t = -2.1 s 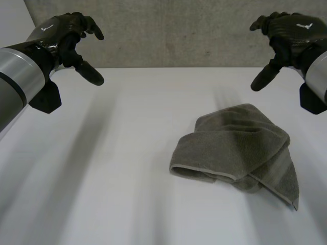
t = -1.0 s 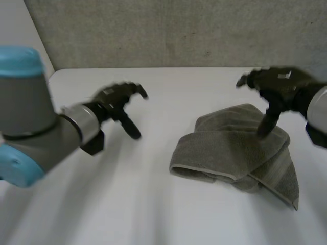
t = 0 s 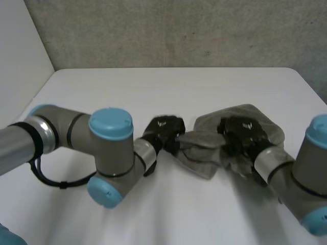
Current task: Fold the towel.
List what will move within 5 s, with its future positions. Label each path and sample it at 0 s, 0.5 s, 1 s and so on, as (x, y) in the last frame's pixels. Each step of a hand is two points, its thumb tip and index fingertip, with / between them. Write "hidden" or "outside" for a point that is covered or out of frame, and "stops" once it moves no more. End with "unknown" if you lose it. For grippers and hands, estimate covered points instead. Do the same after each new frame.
gray towel: (235, 144) (193, 131) (151, 117) (147, 119) (137, 134) (128, 131) (124, 129) (141, 128) (158, 128) (162, 114) (165, 101)
left hand: (176, 150)/(181, 137) (157, 151)/(162, 137) (137, 153)/(143, 136) (135, 120)/(141, 102) (123, 106)/(133, 83) (119, 89)/(124, 70) (115, 79)/(116, 64) (111, 96)/(114, 82) (106, 113)/(112, 101) (111, 85)/(116, 73) (115, 58)/(119, 45)
right hand: (226, 151)/(220, 132) (212, 151)/(205, 135) (198, 150)/(190, 139) (170, 151)/(160, 120) (144, 130)/(145, 100) (143, 127)/(141, 102) (149, 122)/(146, 102) (188, 104)/(183, 89) (226, 87)/(220, 77) (229, 71)/(223, 61) (231, 56)/(225, 46)

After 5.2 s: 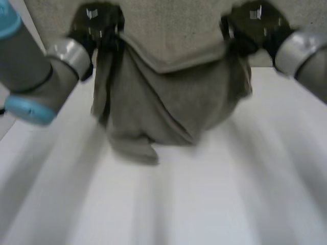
gray towel: (166, 96) (168, 112) (170, 128) (172, 129) (174, 130) (175, 131) (183, 116) (188, 125) (180, 103) (170, 43) (170, 82)
left hand: (117, 46)/(121, 34) (116, 101)/(121, 89) (116, 156)/(122, 144) (107, 151)/(113, 139) (99, 147)/(104, 133) (92, 145)/(97, 132) (76, 119)/(81, 105) (76, 111)/(81, 97) (75, 82)/(81, 68) (65, 24)/(68, 8) (66, 68)/(70, 54)
right hand: (232, 50)/(226, 39) (232, 102)/(224, 92) (232, 155)/(221, 144) (243, 158)/(229, 144) (254, 160)/(237, 143) (256, 164)/(241, 147) (269, 121)/(261, 111) (273, 104)/(267, 99) (268, 72)/(262, 67) (267, 6)/(262, 0) (263, 73)/(258, 66)

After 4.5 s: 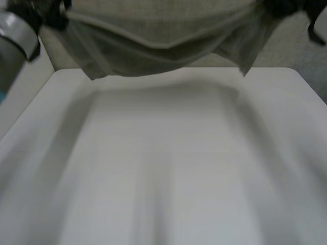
gray towel: (170, 43) (170, 82) (170, 121) (170, 136) (178, 114) (180, 122) (179, 129) (178, 132) (177, 136) (197, 137) (209, 137)
left hand: (65, 24)/(68, 8) (66, 68)/(70, 54) (67, 112)/(71, 101) (67, 131)/(72, 121) (59, 111)/(64, 97) (77, 101)/(83, 91) (86, 112)/(91, 95) (90, 126)/(94, 99) (93, 141)/(97, 104) (93, 144)/(97, 105) (92, 144)/(97, 105)
right hand: (267, 6)/(262, 0) (263, 73)/(258, 66) (260, 139)/(254, 131) (262, 164)/(256, 156) (300, 111)/(293, 102) (280, 98)/(272, 91) (270, 113)/(261, 103) (267, 131)/(257, 116) (264, 148)/(254, 129) (293, 142)/(284, 125) (268, 126)/(259, 111)

